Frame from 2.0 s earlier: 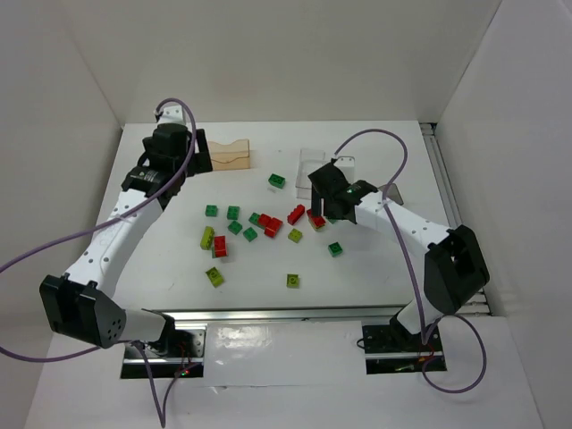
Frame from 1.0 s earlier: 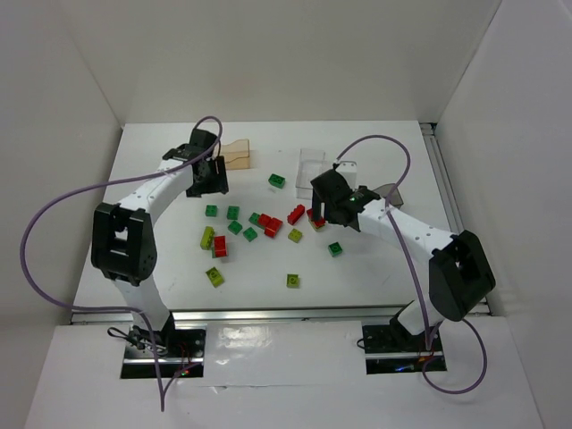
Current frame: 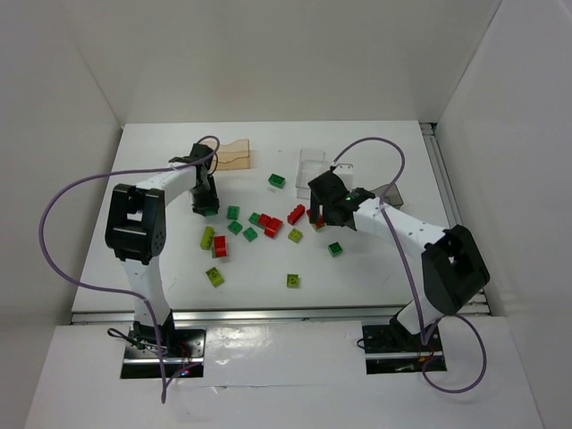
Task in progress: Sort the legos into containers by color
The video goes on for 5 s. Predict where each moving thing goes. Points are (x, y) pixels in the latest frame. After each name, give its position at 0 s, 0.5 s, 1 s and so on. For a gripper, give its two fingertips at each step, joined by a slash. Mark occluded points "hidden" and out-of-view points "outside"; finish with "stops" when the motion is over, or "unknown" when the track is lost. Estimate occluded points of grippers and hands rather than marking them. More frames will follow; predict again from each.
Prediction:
amber translucent container: (225, 156) (225, 156) (225, 156) (225, 156) (225, 156) (231, 157) (237, 165) (228, 173) stops
small green brick: (211, 211) (210, 164) hidden (224, 162) (224, 162) (229, 163) (236, 171) (233, 177) hidden hidden hidden
robot's left gripper: (205, 214)/(214, 212) (205, 168)/(214, 165) (215, 151)/(223, 148) (211, 152)/(231, 145) (194, 125)/(213, 116) (210, 140)/(225, 133) (217, 158)/(229, 152) (229, 178)/(240, 174) (227, 176)/(243, 171) (221, 203)/(246, 201) (222, 215)/(239, 213)
robot's right gripper: (321, 217)/(350, 218) (325, 211)/(355, 212) (329, 198)/(360, 201) (333, 195)/(363, 200) (329, 204)/(358, 207) (326, 201)/(355, 203) (334, 198)/(364, 202) (337, 199)/(367, 203) (338, 196)/(369, 202) (337, 203)/(367, 208) (337, 206)/(368, 210)

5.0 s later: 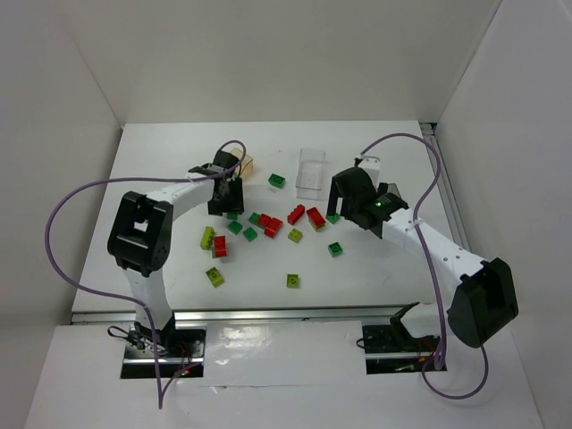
green brick: (233, 213) (233, 202) (225, 166) hidden hidden hidden hidden (218, 182) (218, 182) hidden hidden
robot's left gripper: (222, 214)/(239, 212) (229, 204)/(235, 203) (214, 165)/(228, 162) (228, 173)/(250, 172) (262, 180)/(285, 178) (269, 183)/(286, 184) (266, 181)/(278, 183) (234, 164)/(247, 164) (211, 181)/(232, 178) (220, 217)/(241, 212) (225, 235)/(244, 227)
robot's right gripper: (337, 206)/(368, 210) (338, 208)/(369, 212) (337, 209)/(368, 213) (339, 209)/(369, 212) (342, 214)/(373, 217) stops

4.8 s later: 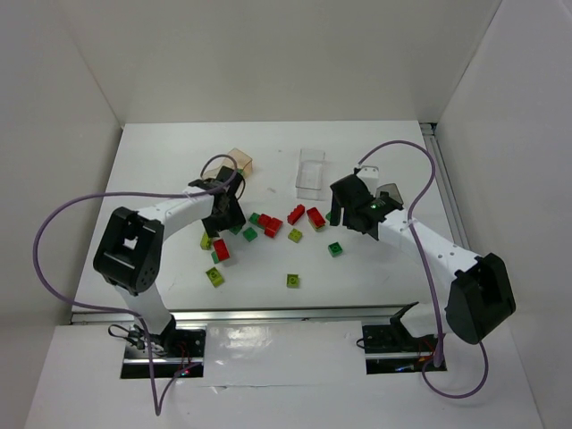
small green brick: (235, 227) (238, 224) (242, 214) (228, 172) (229, 176) hidden hidden hidden hidden (230, 177) (230, 177)
robot's left gripper: (219, 235)/(238, 227) (228, 234)/(246, 226) (238, 217)/(245, 214) (222, 171)/(229, 168) (213, 178)/(232, 172) (220, 195)/(242, 191) (213, 204)/(235, 201) (211, 204)/(233, 200) (206, 203)/(228, 199) (205, 203)/(227, 199) (201, 204)/(222, 200)
robot's right gripper: (342, 218)/(372, 221) (342, 218)/(373, 222) (342, 222)/(373, 225) (342, 222)/(373, 225) (337, 220)/(367, 223) (309, 223)/(335, 220) (285, 222)/(309, 225) (284, 211)/(302, 215) (295, 207)/(302, 208) (312, 163)/(320, 164) (300, 171)/(318, 173)

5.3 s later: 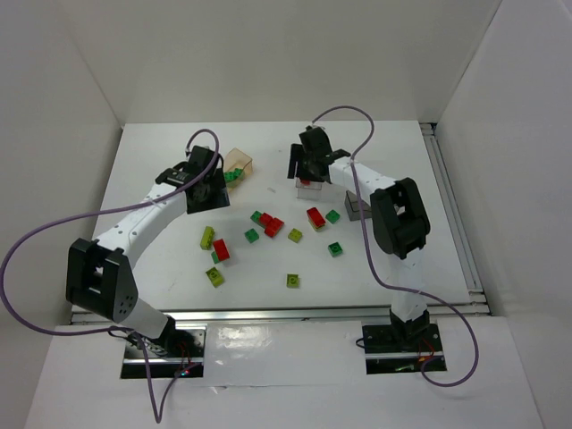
clear plastic container: (310, 174) (297, 183) (293, 186) stops
long red brick: (307, 177) hidden (296, 186) stops
red rounded brick: (316, 217) (316, 217) (316, 217) (315, 217) (314, 215) (307, 202) (299, 206) (294, 207) (294, 206) (303, 189) (297, 186)
lime flat brick: (316, 223) (316, 223) (316, 223) (315, 223) (313, 220) (300, 205) (292, 212) (288, 215) (285, 214) (264, 200) (252, 191)
robot's left gripper: (202, 208)/(223, 204) (202, 210)/(224, 205) (200, 209)/(222, 204) (202, 208)/(223, 204) (208, 208)/(233, 204) (263, 207)/(275, 210) (277, 213)/(283, 219) (288, 216)/(290, 220) (285, 217)/(286, 218) (261, 205)/(265, 205) (245, 196)/(251, 195)
robot's right gripper: (289, 176)/(308, 178) (259, 194)/(276, 193) (299, 187)/(320, 187) (304, 218)/(325, 213) (307, 214)/(317, 211) (296, 200)/(303, 198) (288, 205)/(292, 204) (284, 207)/(288, 205) (286, 204)/(289, 203) (295, 184)/(303, 185) (283, 179)/(294, 180)

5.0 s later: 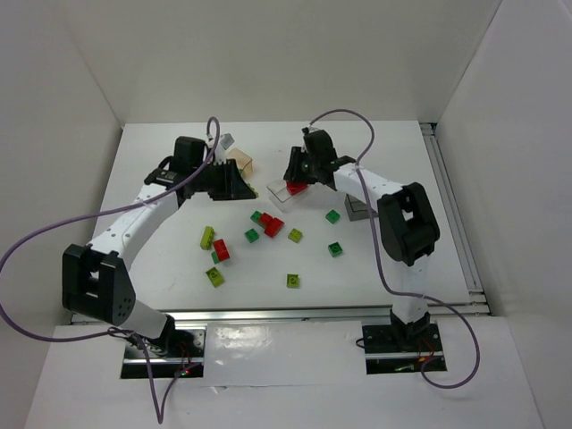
smoky gray container: (374, 202) (374, 202) (374, 202) (374, 202) (374, 202) (371, 202) (349, 204) stops
small green brick: (333, 216) (333, 216) (333, 216) (333, 216) (333, 216) (331, 216) (316, 218) stops
red rounded brick: (297, 186) (284, 195) stops
lime flat brick: (252, 191) (273, 184) (346, 183) (370, 198) hidden hidden (362, 211) hidden (363, 210) hidden hidden
robot's left gripper: (245, 196)/(251, 196) (265, 188)/(271, 188) (343, 185)/(349, 187) (346, 193)/(363, 199) (307, 166)/(330, 170) (234, 164)/(260, 161) (229, 171)/(255, 167) (224, 173)/(250, 170) (225, 179)/(250, 175) (169, 175)/(194, 164) (152, 201)/(174, 184)
robot's right gripper: (285, 178)/(294, 179) (299, 172)/(319, 175) (379, 174)/(402, 191) (395, 183)/(416, 203) (359, 194)/(382, 208) (330, 198)/(352, 204) (304, 194)/(328, 196) (319, 228)/(347, 229) (325, 251)/(343, 250) (298, 216)/(309, 214) (239, 166)/(249, 163)

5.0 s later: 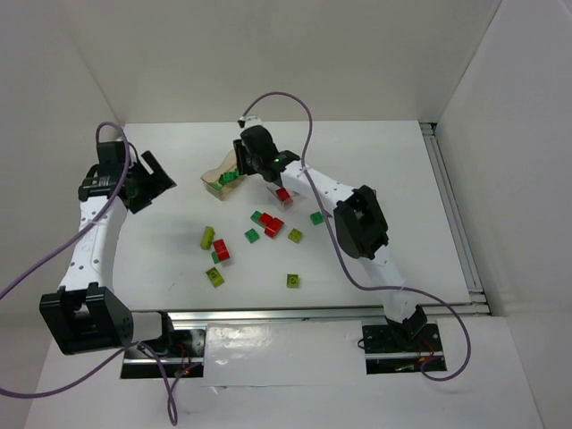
small green brick: (316, 218) (316, 218) (316, 218) hidden hidden hidden hidden hidden (239, 167) stops
robot's left gripper: (151, 201)/(173, 184) (149, 199)/(170, 182) (153, 197)/(173, 180) (162, 197)/(183, 182) (167, 198)/(188, 184) (164, 198)/(186, 184) (162, 200)/(184, 185) (163, 208)/(185, 193) (165, 212)/(188, 198) (159, 211)/(183, 197) (159, 211)/(183, 197)
robot's right gripper: (238, 166)/(248, 163) (227, 160)/(248, 155) (288, 198)/(301, 197) (314, 228)/(335, 228) (309, 221)/(328, 219) (303, 220)/(314, 218) (245, 161)/(256, 159) (224, 159)/(241, 155) (248, 195)/(268, 190) (249, 257)/(269, 247) (242, 240)/(258, 233)

